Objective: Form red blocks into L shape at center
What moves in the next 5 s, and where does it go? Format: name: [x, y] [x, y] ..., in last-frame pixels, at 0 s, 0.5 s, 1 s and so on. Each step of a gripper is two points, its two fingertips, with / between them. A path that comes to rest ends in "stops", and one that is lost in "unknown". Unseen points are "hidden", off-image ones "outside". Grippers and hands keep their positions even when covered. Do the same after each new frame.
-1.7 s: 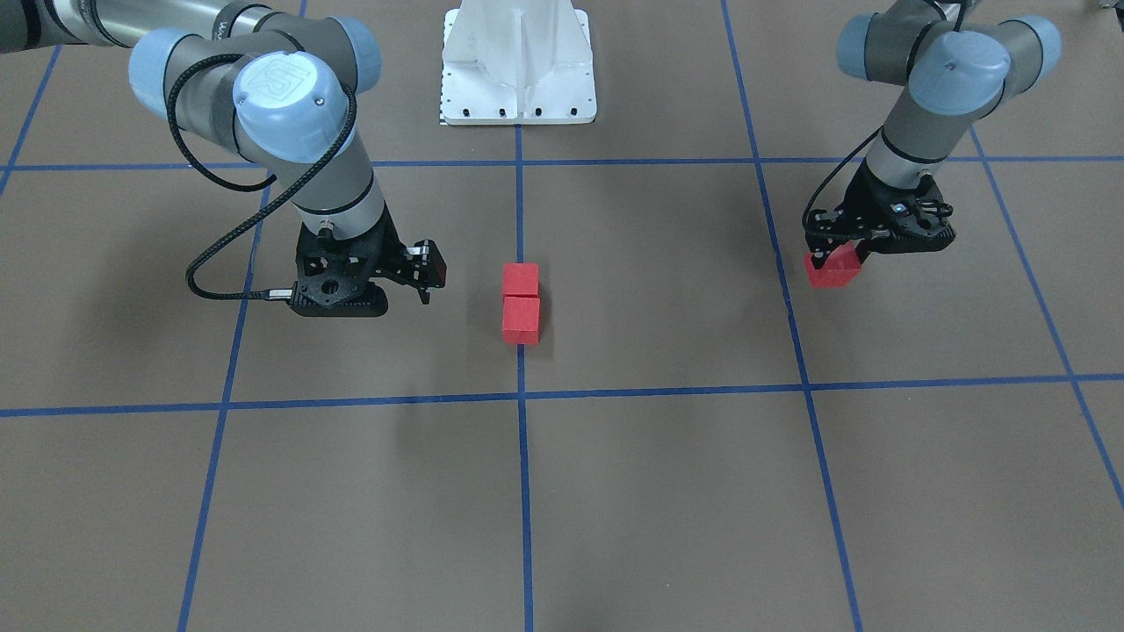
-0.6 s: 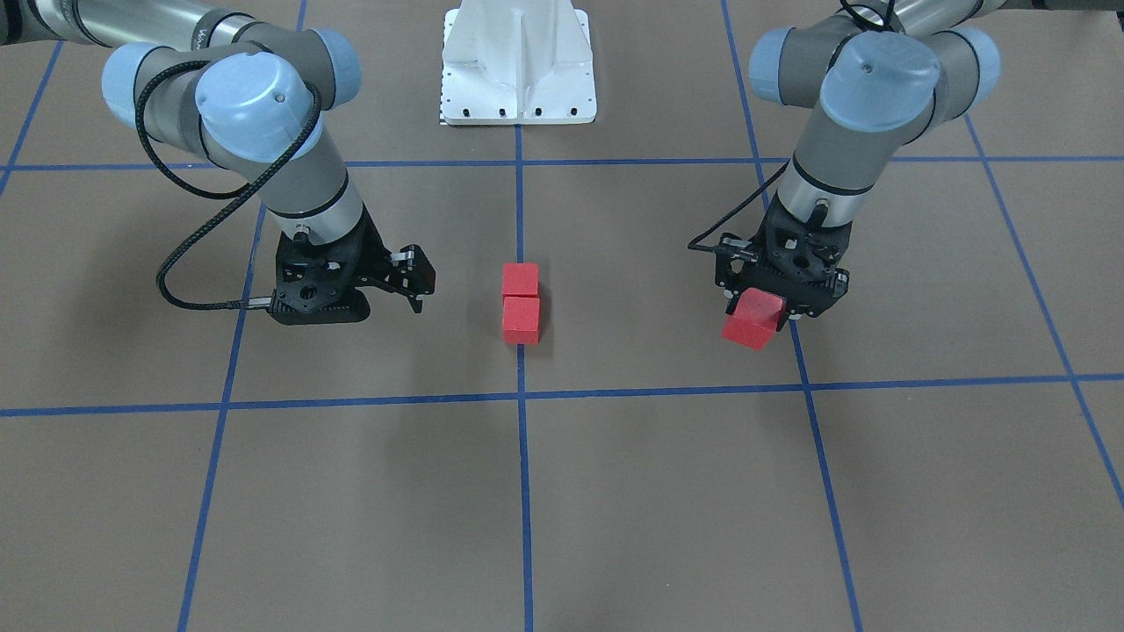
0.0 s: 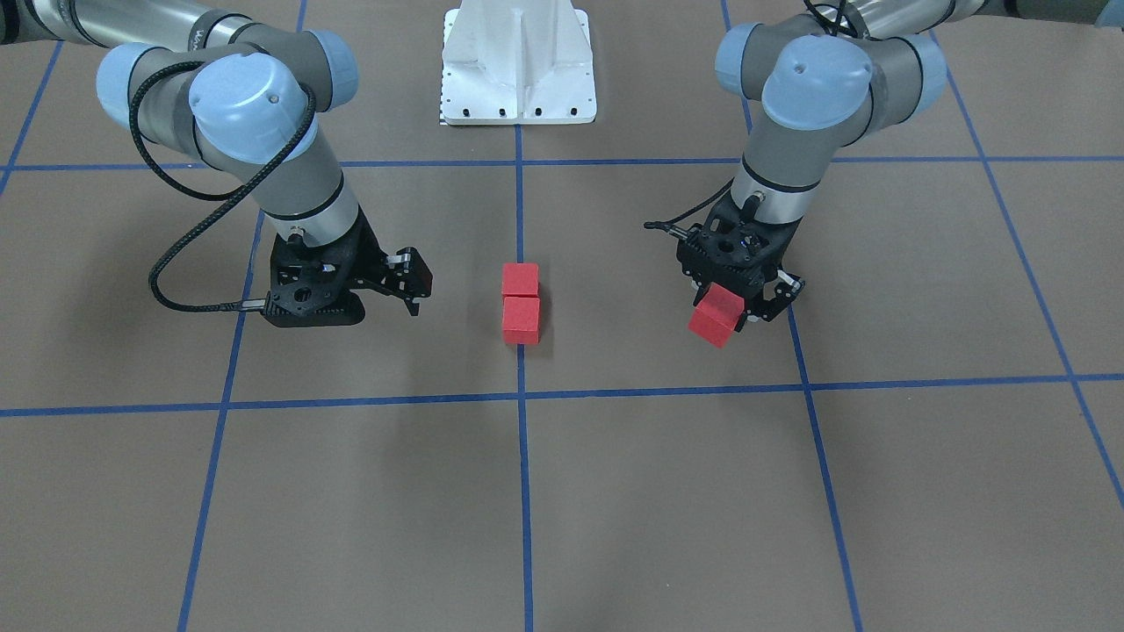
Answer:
red cube: [717, 316] [684, 310] [652, 304] [628, 299] [607, 295] [593, 299] [586, 310] [580, 322] [574, 328] stops
robot's left gripper: [737, 326]/[701, 305] [687, 321]/[659, 295] [662, 314]/[635, 288] [642, 305]/[618, 280] [615, 303]/[592, 276] [608, 311]/[592, 283] [602, 330]/[592, 300] [584, 340]/[577, 310] [571, 340]/[564, 310] stops
robot's right gripper: [413, 310]/[342, 313] [385, 322]/[312, 325] [346, 334]/[273, 338] [341, 336]/[268, 341] [339, 338]/[265, 342] [334, 340]/[260, 344] [316, 345]/[241, 350] [296, 348]/[222, 354] stops

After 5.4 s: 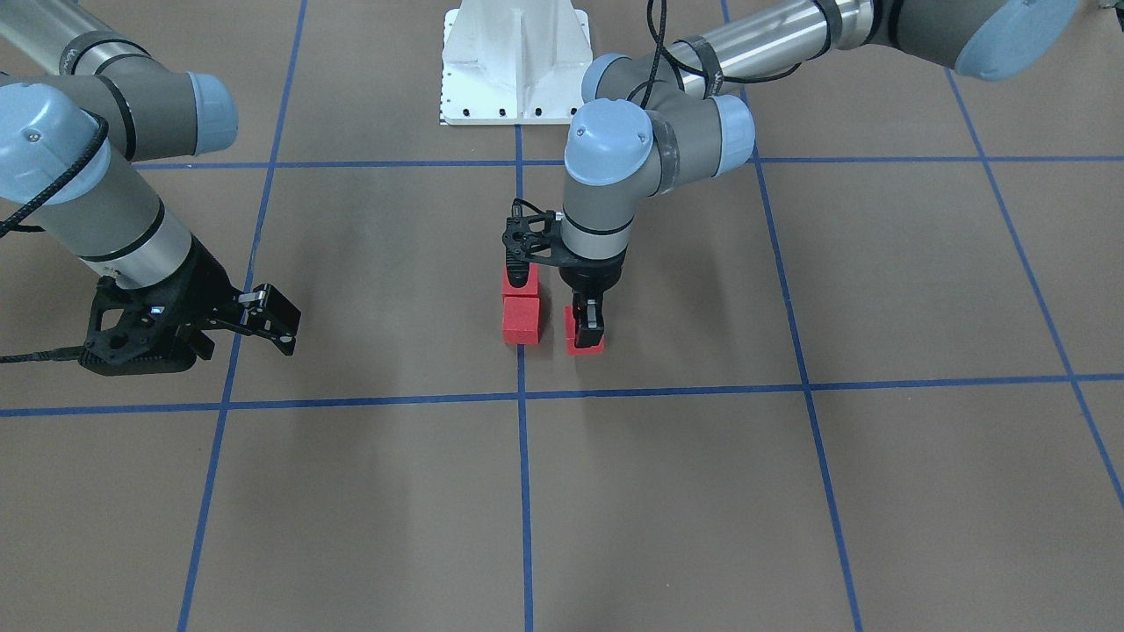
red cube: [585, 332] [577, 332] [570, 332] [564, 332] [562, 330] [564, 328] [567, 325] [564, 322] [560, 320] stops
robot's left gripper: [580, 345]/[578, 314] [585, 340]/[581, 308] [562, 345]/[559, 313] [560, 345]/[557, 313] [559, 344]/[556, 312] [560, 342]/[558, 310] [565, 339]/[562, 307] [560, 335]/[557, 304] [556, 332]/[555, 301] stops

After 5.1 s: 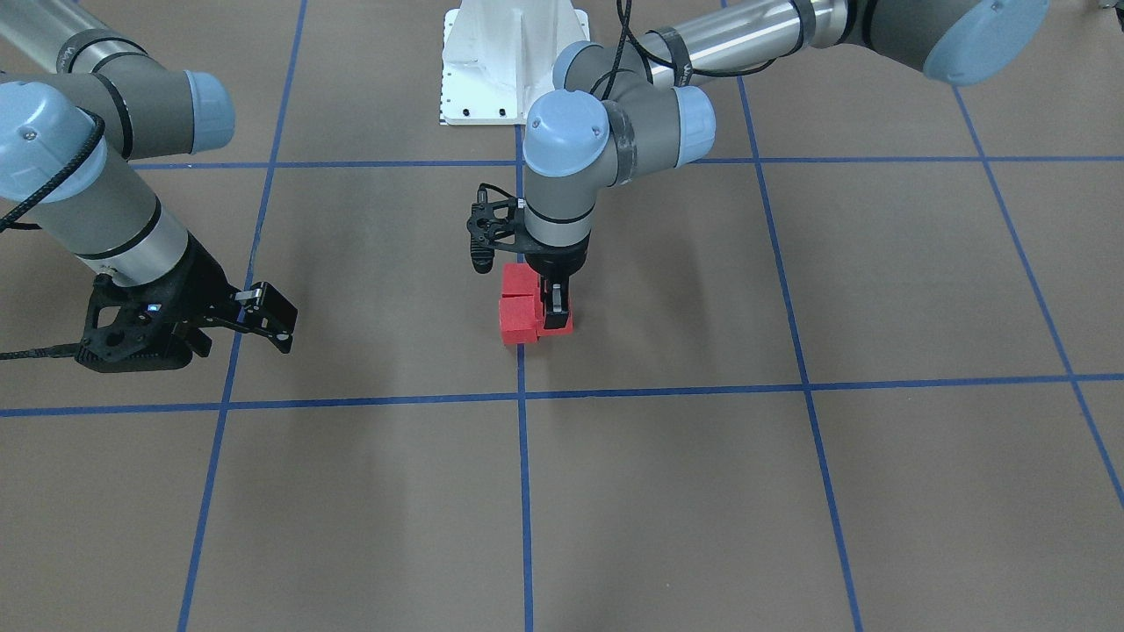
robot's left gripper: [550, 326]/[549, 294] [546, 320]/[546, 289] [543, 320]/[543, 281] [546, 324]/[546, 282] [616, 316]/[612, 271] [860, 363]/[818, 310] [1053, 381]/[975, 340] outside/[1080, 309] outside outside outside
robot's right gripper: [287, 346]/[213, 350] [287, 346]/[213, 350] [287, 346]/[213, 350] [288, 346]/[214, 350] [290, 346]/[216, 350] [277, 350]/[203, 354] [230, 359]/[155, 361] [26, 343]/outside outside outside outside

